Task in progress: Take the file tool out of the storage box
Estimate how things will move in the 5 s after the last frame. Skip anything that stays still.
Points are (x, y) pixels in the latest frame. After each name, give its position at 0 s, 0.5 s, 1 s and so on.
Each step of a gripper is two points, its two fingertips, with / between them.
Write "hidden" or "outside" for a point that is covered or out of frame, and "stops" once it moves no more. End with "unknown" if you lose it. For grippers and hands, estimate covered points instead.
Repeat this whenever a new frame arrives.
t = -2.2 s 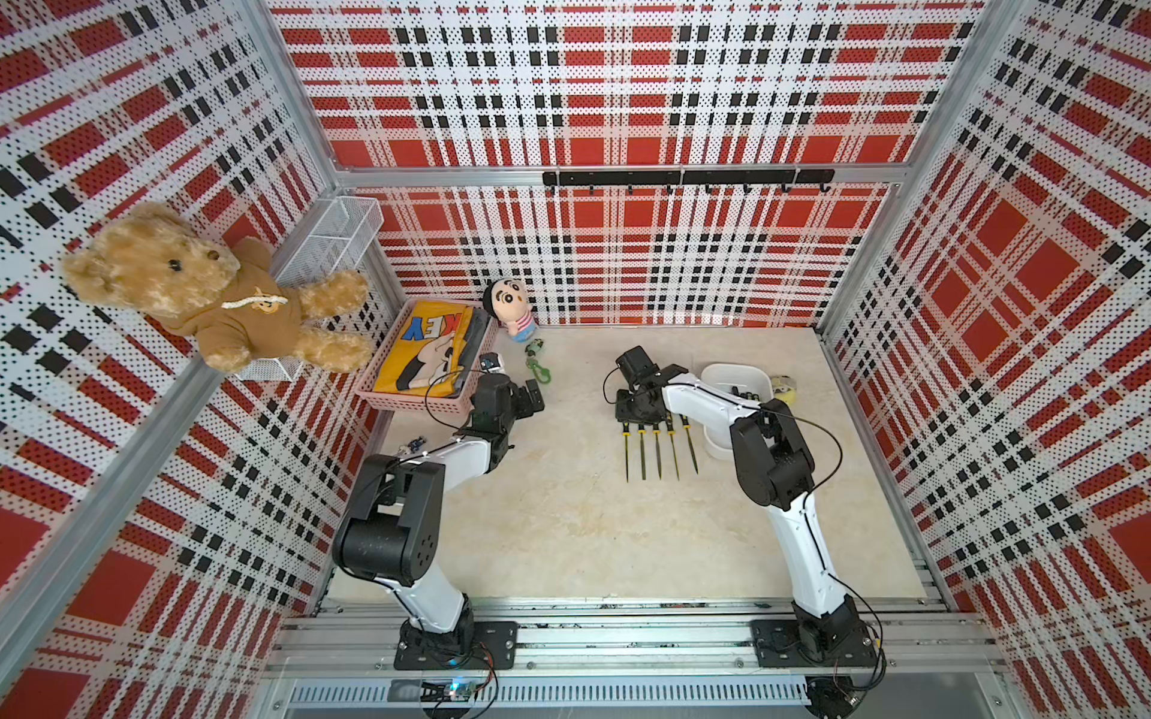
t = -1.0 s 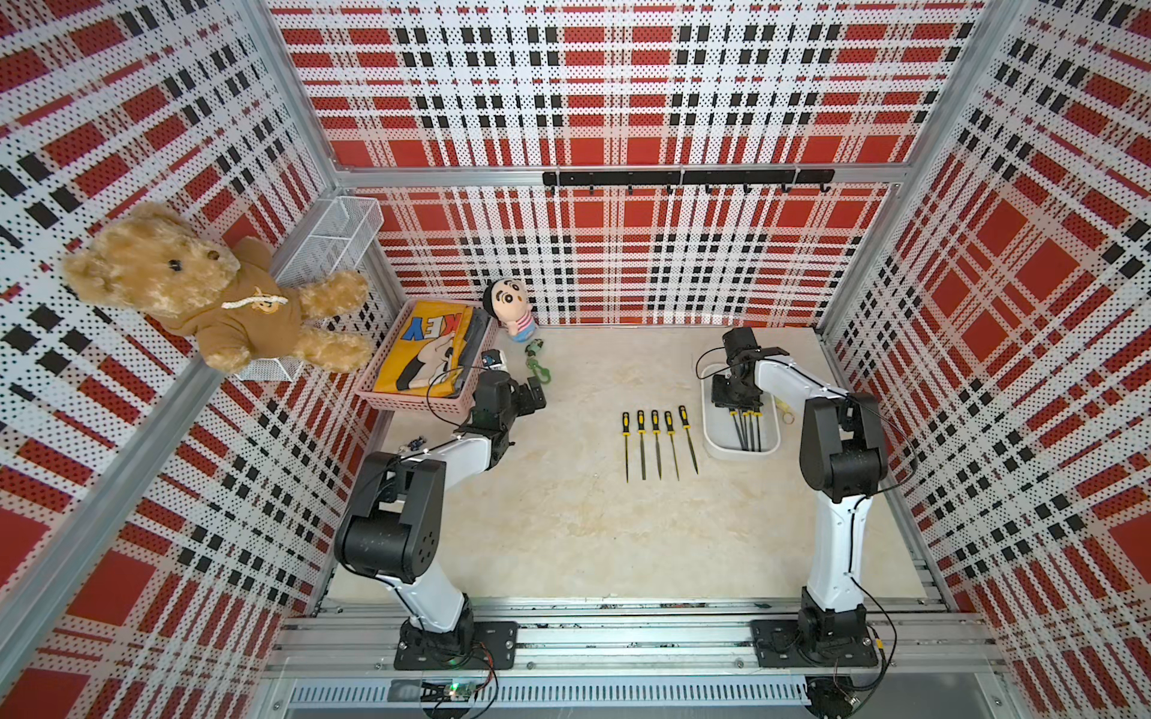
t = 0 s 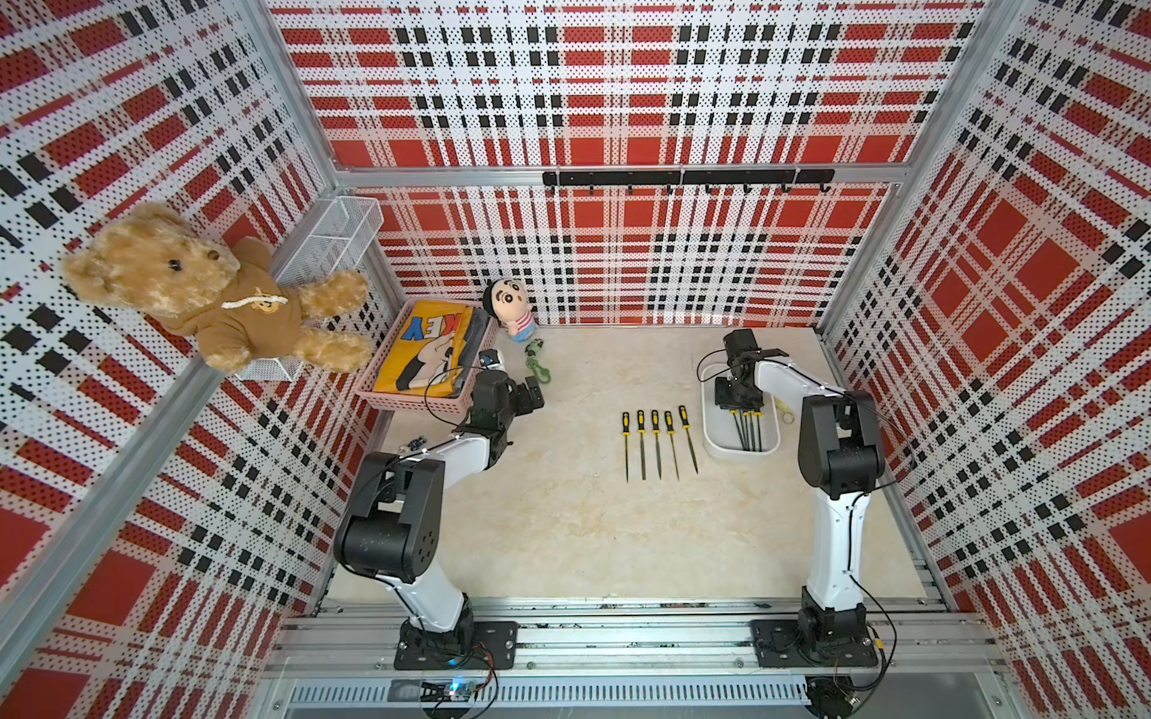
yellow-black handled file: (736, 421) (733, 419) (724, 411) (692, 389) (611, 428) (608, 432) (606, 438) stops
robot's right gripper: (725, 404)/(736, 405) (721, 406)/(735, 407) (724, 404)/(731, 405) (686, 354)/(694, 355) (609, 406)/(616, 407) (604, 414)/(610, 415) (602, 422)/(610, 424) (599, 411)/(616, 413) (707, 344)/(725, 348) (739, 390)/(752, 392) (734, 384)/(747, 385)

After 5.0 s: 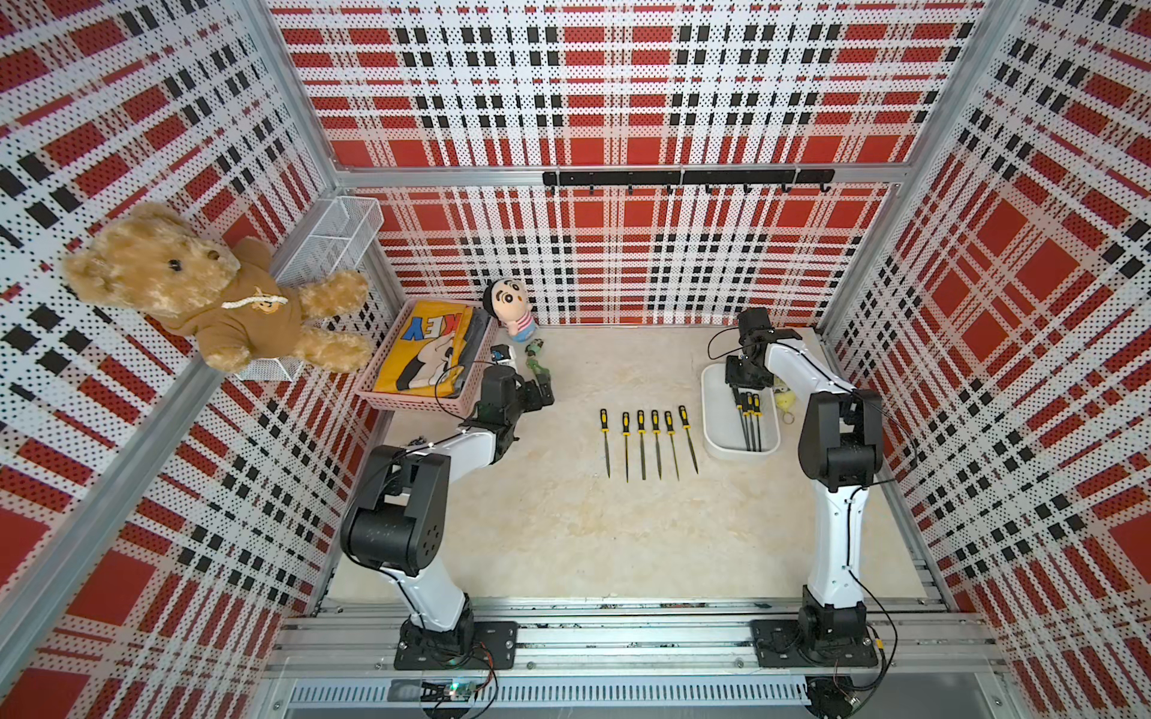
yellow-black handled file: (741, 417) (737, 417) (724, 403) (694, 367) (645, 387) (638, 394) (627, 399) (607, 404) (589, 415) (586, 437) (589, 436)
robot's left gripper: (510, 385)/(548, 377) (510, 382)/(549, 375) (527, 369)/(564, 364) (615, 361)/(647, 365) (619, 368)/(648, 371) (619, 377)/(646, 381) (621, 377)/(641, 379) (619, 384)/(624, 385) (582, 404)/(588, 403) (587, 421)/(593, 420) (586, 422)/(598, 420)
robot's right gripper: (734, 383)/(747, 384) (730, 389)/(739, 390) (725, 379)/(732, 380) (688, 329)/(694, 330) (640, 358)/(646, 359) (631, 352)/(637, 353) (621, 357)/(627, 358) (616, 363)/(628, 365) (647, 360)/(665, 366) stops

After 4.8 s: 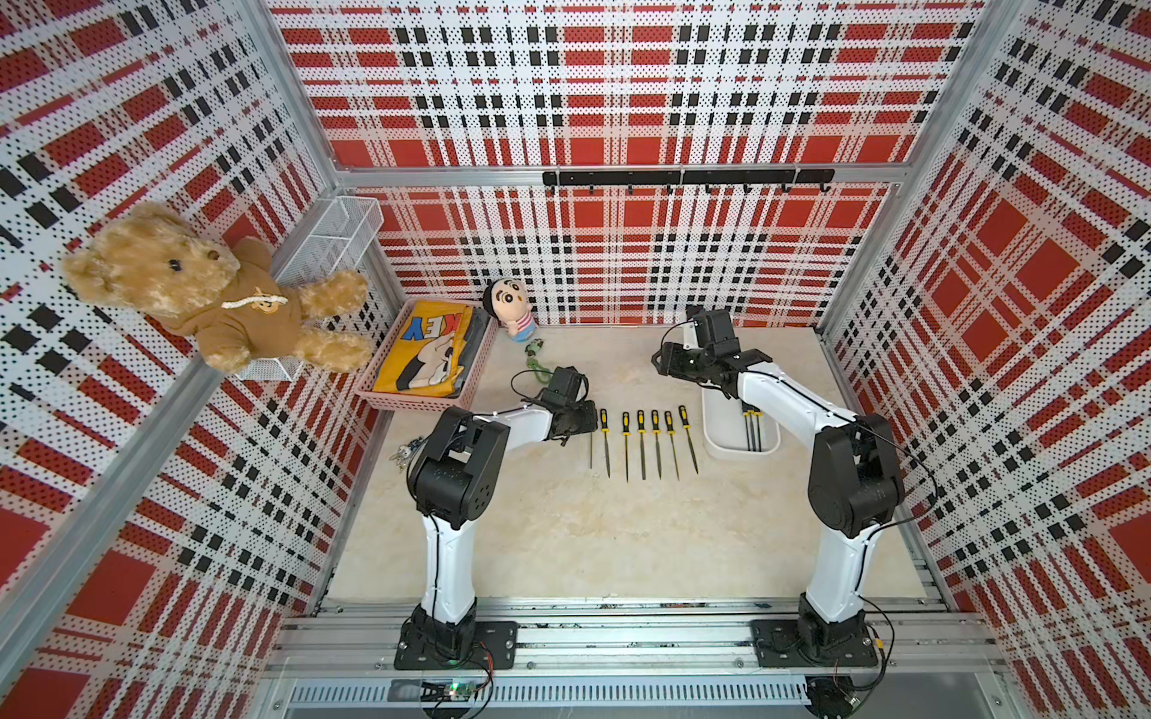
yellow-black handled file: (746, 421) (746, 421) (746, 421) (746, 421) (746, 421) (746, 421) (746, 421) (746, 421) (746, 421) (741, 418) (711, 396)
robot's left gripper: (586, 422)/(597, 420) (579, 421)/(593, 418) (574, 400)/(587, 396) (576, 410)/(590, 407) (583, 411)/(589, 410) (588, 418)/(595, 416) (588, 421)/(601, 417) (577, 415)/(592, 411) (570, 401)/(585, 397) stops
robot's right gripper: (653, 359)/(672, 364) (659, 359)/(677, 363) (683, 358)/(699, 362) (683, 359)/(699, 364) (684, 365)/(701, 369) (685, 367)/(701, 372) (709, 367)/(727, 372) (734, 393)/(748, 394) (738, 399)/(750, 400) (735, 409)/(746, 410) (720, 394)/(726, 394)

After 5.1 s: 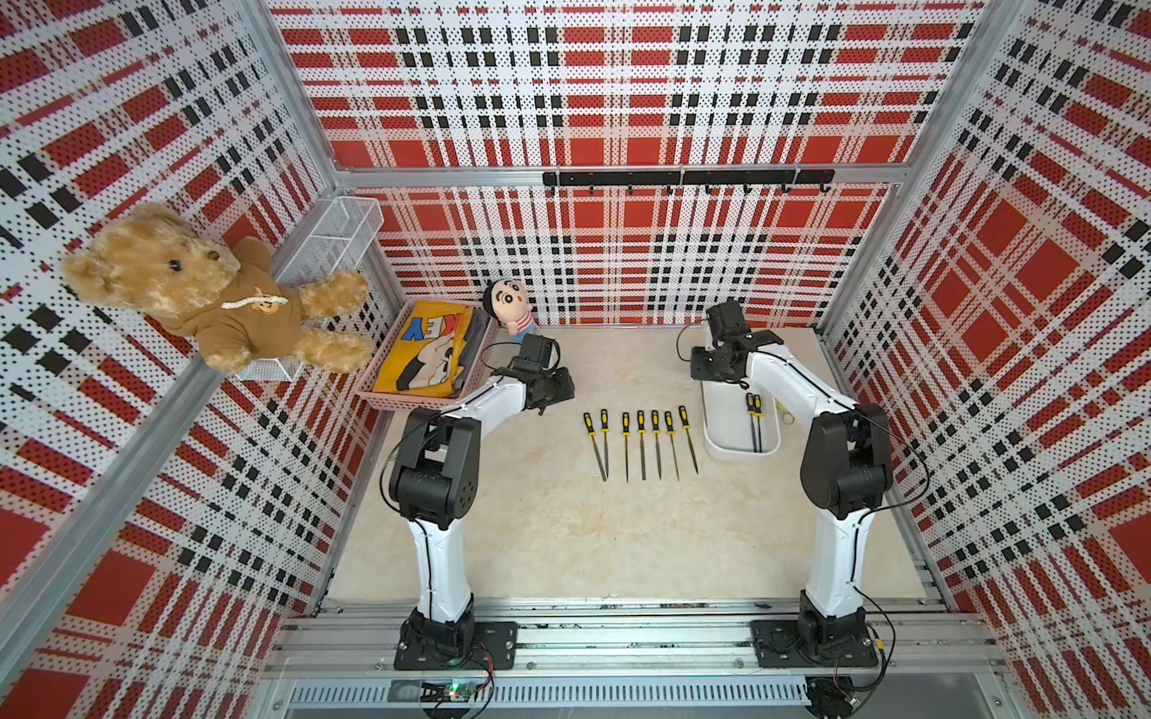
yellow-black handled file: (701, 388) (590, 410) (568, 428) (571, 437) (566, 442) (558, 446) (559, 446) (565, 447) (574, 444) stops
robot's left gripper: (558, 391)/(573, 386) (523, 389)/(538, 383) (522, 407)/(536, 400) (516, 406)/(531, 399) (516, 407)/(531, 399) (535, 402)/(548, 396) (550, 419)/(564, 414) (563, 420)/(573, 417) (570, 418)/(576, 416) (580, 417)/(587, 415) (576, 417)/(590, 413)
robot's right gripper: (696, 370)/(702, 371) (588, 388)/(593, 389) (563, 408)/(569, 409) (565, 422)/(570, 423) (562, 415)/(573, 418) (617, 365)/(630, 369) (694, 364)/(708, 369) (703, 369)/(717, 376) (707, 372)/(721, 379) (743, 374)/(757, 380) (743, 393)/(758, 396)

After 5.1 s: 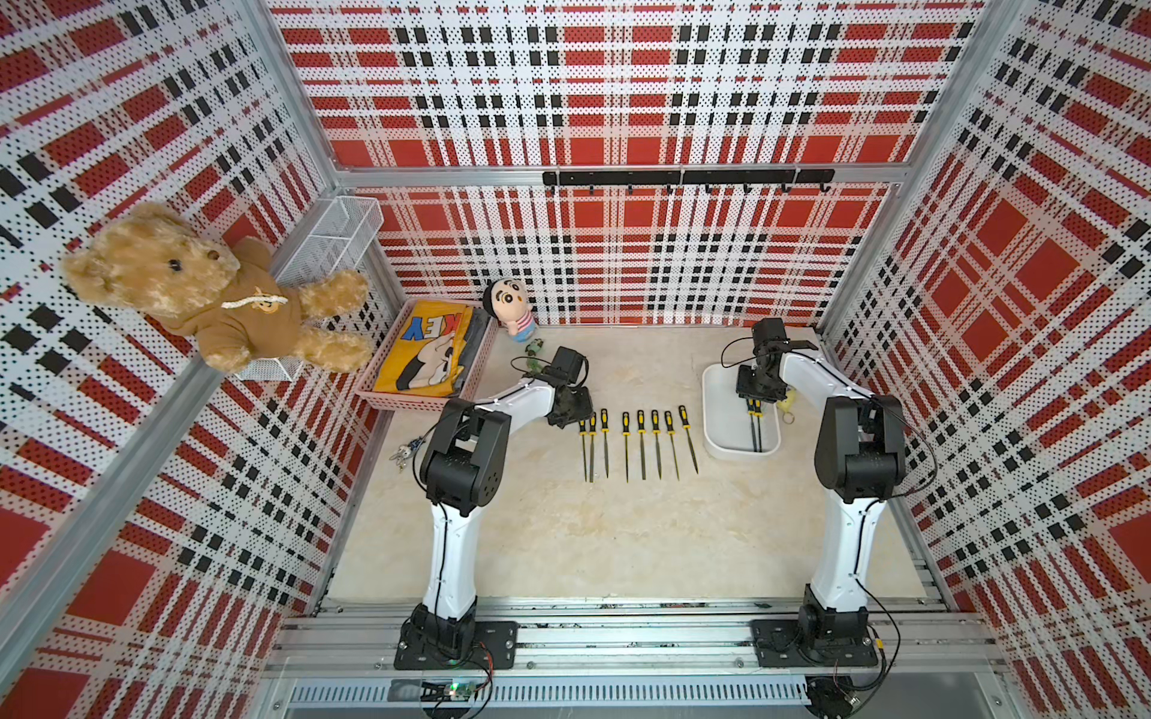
yellow-black handled file: (752, 422) (752, 422) (743, 417) (715, 404) (650, 381) (614, 372) (604, 377) (600, 382) (599, 384) (582, 382) (569, 401)
robot's left gripper: (574, 417)/(589, 412) (568, 408)/(584, 404) (568, 399)/(584, 394) (592, 370)/(605, 365) (605, 332)/(605, 328) (590, 353)/(586, 348) (590, 354)/(587, 350) (589, 355)/(589, 353) (590, 359)/(590, 358) (575, 358)/(576, 356) (549, 392)/(555, 390)
robot's right gripper: (744, 394)/(759, 396) (743, 403)/(755, 405) (741, 406)/(747, 407) (712, 362)/(716, 363) (627, 363)/(629, 364) (612, 347)/(613, 348) (591, 365)/(592, 365) (590, 367)/(592, 367) (588, 371)/(590, 372) (596, 371)/(612, 375) (637, 351)/(666, 357)

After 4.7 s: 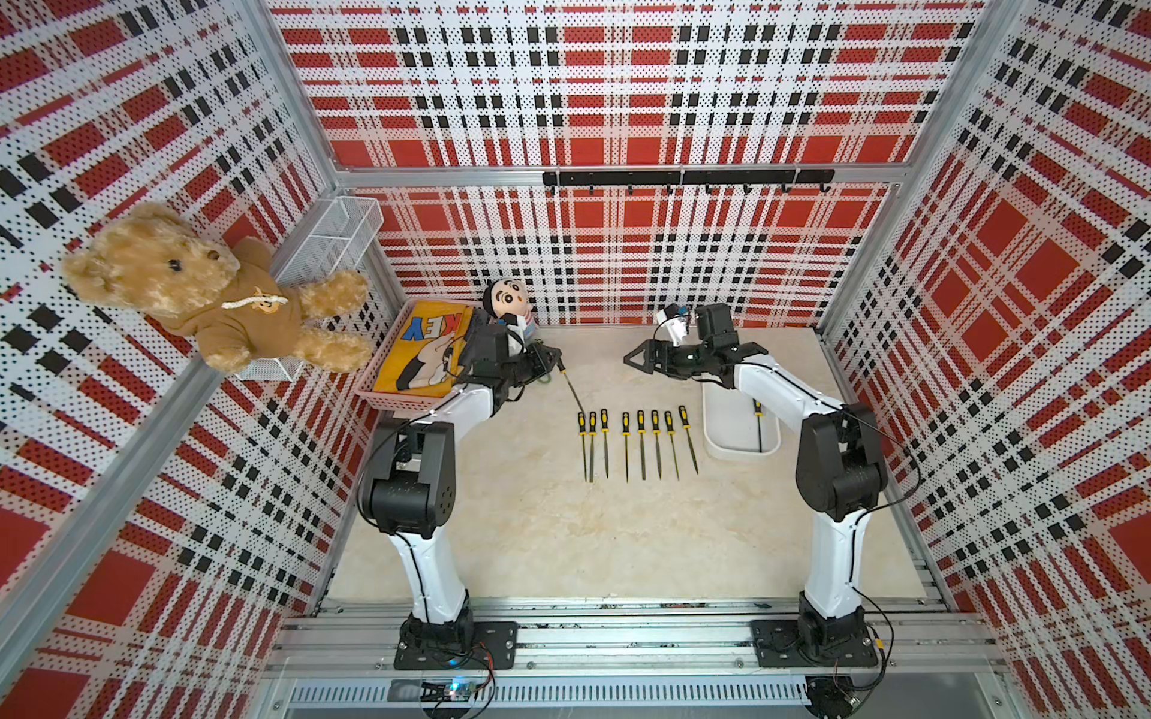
yellow-black handled file: (568, 379) (569, 416) (570, 446) stops
yellow-black handled file: (759, 422) (759, 422) (759, 422) (759, 422) (759, 422) (759, 422) (758, 422) (752, 421) (734, 415) (700, 386) (658, 371)
robot's left gripper: (556, 356)/(561, 354) (561, 400)/(567, 398) (567, 420)/(573, 418) (566, 420)/(574, 418) (564, 419)/(575, 416) (547, 398)/(559, 396) (544, 394)/(557, 392) (543, 397)/(556, 394) (547, 390)/(560, 387) (575, 357)/(585, 353) (602, 339)/(609, 337)
robot's right gripper: (623, 361)/(647, 367) (638, 353)/(668, 360) (641, 365)/(671, 372) (651, 366)/(679, 372) (724, 381)/(744, 385) (738, 405)/(762, 408) (739, 413)/(763, 418) (737, 413)/(753, 418) (733, 412)/(735, 413) (698, 377)/(699, 377) (650, 367)/(650, 367)

